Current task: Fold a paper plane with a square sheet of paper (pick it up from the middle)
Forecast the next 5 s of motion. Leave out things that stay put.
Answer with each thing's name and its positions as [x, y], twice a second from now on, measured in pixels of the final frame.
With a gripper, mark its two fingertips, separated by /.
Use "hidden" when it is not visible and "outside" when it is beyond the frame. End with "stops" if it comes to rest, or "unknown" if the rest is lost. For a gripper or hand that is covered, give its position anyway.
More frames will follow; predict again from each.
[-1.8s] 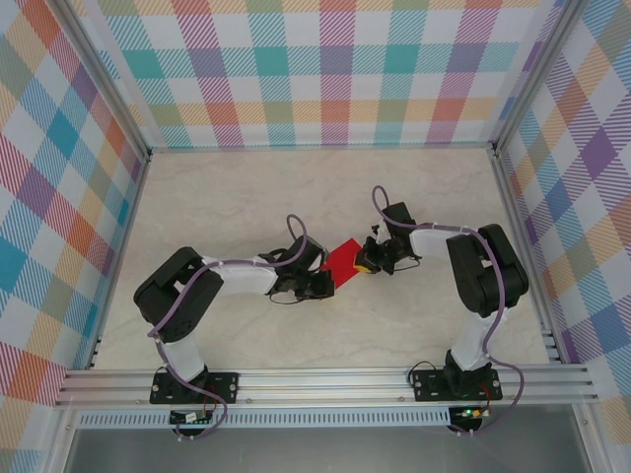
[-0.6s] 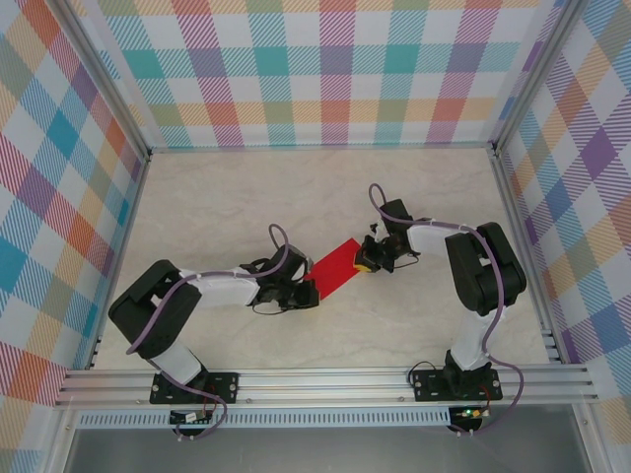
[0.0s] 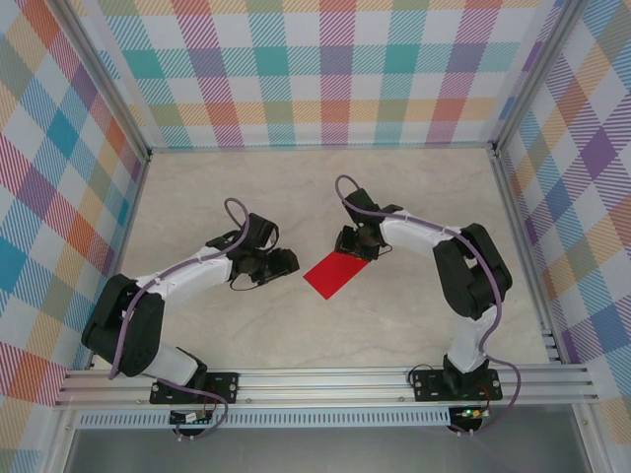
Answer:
red folded paper: [337, 269] [328, 274] [320, 279] stops
robot's left gripper: [278, 274]/[294, 268] [277, 277]/[295, 269] [271, 288]/[293, 276] [273, 297]/[295, 284] [280, 302]/[302, 290] [285, 301]/[307, 288] [291, 298]/[310, 286] [303, 289]/[318, 279] [314, 279]/[327, 268] stops
robot's right gripper: [342, 250]/[356, 254] [336, 254]/[350, 256] [320, 260]/[333, 260] [329, 256]/[343, 258] [324, 256]/[337, 257] [326, 254]/[338, 257] [326, 254]/[337, 257] [326, 254]/[338, 257] [327, 254]/[337, 257] [325, 256]/[336, 260] [331, 273]/[340, 277]

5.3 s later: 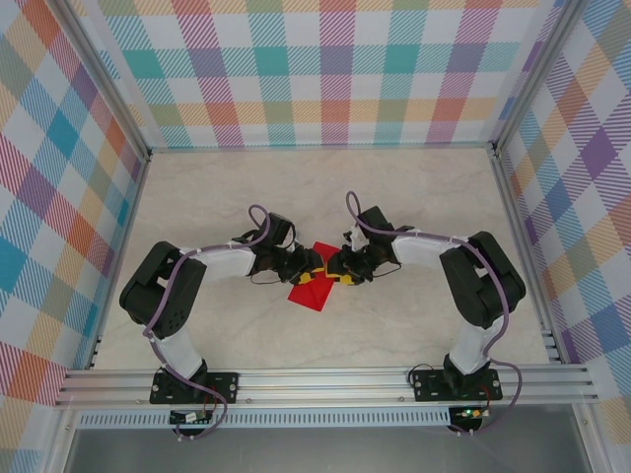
robot's left gripper: [315, 276]/[324, 269] [316, 276]/[324, 269] [318, 277]/[325, 272] [321, 278]/[326, 274] [320, 281]/[326, 277] [320, 282]/[326, 278] [319, 285]/[324, 282] stops

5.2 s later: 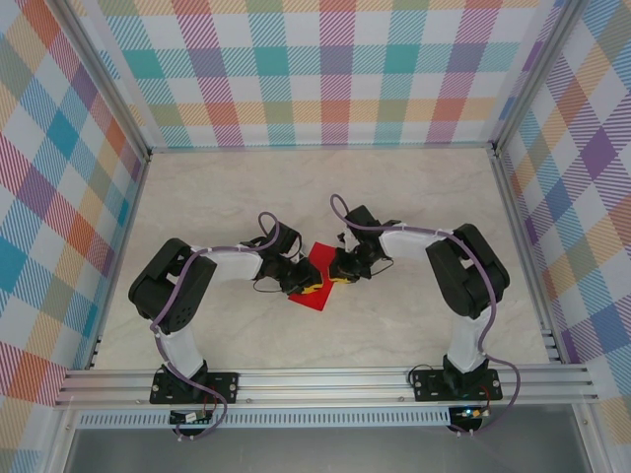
robot's left gripper: [318, 288]/[322, 286] [318, 288]/[321, 286] [318, 288]/[320, 287] [311, 278]/[313, 278] [307, 278]/[310, 277] [303, 275]/[306, 274] [300, 262]/[303, 261] [310, 273]/[312, 272] [298, 269]/[301, 268] [307, 267]/[309, 266] [313, 279]/[315, 279]

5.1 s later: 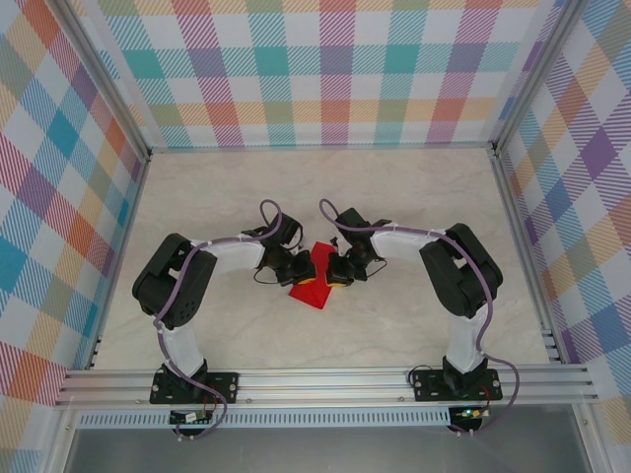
robot's right gripper: [331, 284]/[331, 284] [334, 284]/[334, 284] [320, 299]/[320, 299] [318, 301]/[318, 301] [319, 304]/[319, 304] [320, 305]/[320, 305] [324, 307]/[324, 307] [318, 302]/[318, 302] [322, 309]/[322, 309] [327, 297]/[327, 297] [309, 293]/[309, 293]

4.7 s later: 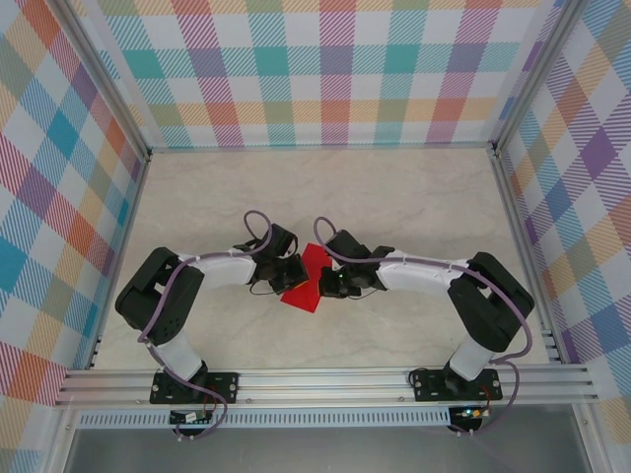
robot's left gripper: [304, 281]/[305, 280] [304, 281]/[306, 280] [305, 272]/[308, 270] [304, 276]/[305, 275] [302, 277]/[304, 276] [302, 277]/[304, 276] [302, 277]/[303, 276] [302, 277]/[304, 276] [304, 272]/[308, 270] [295, 268]/[304, 262] [296, 277]/[305, 271]
robot's right gripper: [322, 292]/[322, 292] [309, 297]/[309, 297] [311, 298]/[311, 298] [316, 298]/[317, 298] [309, 292]/[310, 292] [306, 292]/[306, 292] [312, 300]/[312, 300] [320, 310]/[320, 310] [319, 292]/[323, 292] [318, 275]/[331, 276] [322, 275]/[323, 275]

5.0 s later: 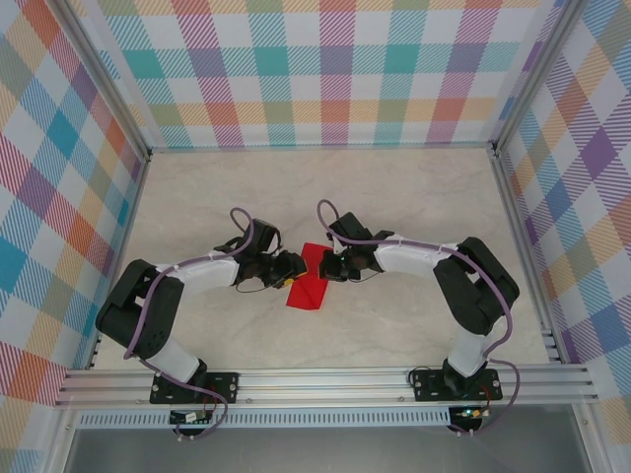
red folded paper: [311, 276] [311, 277] [311, 277] [311, 270] [291, 237] [259, 222] [277, 229] [294, 236] [303, 240] stops
robot's left gripper: [297, 277]/[305, 271] [301, 279]/[309, 273] [305, 279]/[309, 276] [304, 271]/[305, 270] [287, 234]/[288, 234] [274, 219]/[276, 219] [294, 231]/[295, 231] [309, 250]/[315, 254] [319, 245]/[342, 248] [244, 260]/[276, 247] [236, 270]/[265, 253]
robot's right gripper: [322, 275]/[323, 275] [326, 277]/[326, 277] [327, 278]/[328, 278] [335, 261]/[358, 265] [365, 257]/[397, 266] [389, 260]/[422, 274] [408, 261]/[440, 280] [410, 260]/[441, 280] [391, 242]/[422, 258] [307, 221]/[335, 227] [278, 225]/[303, 229]

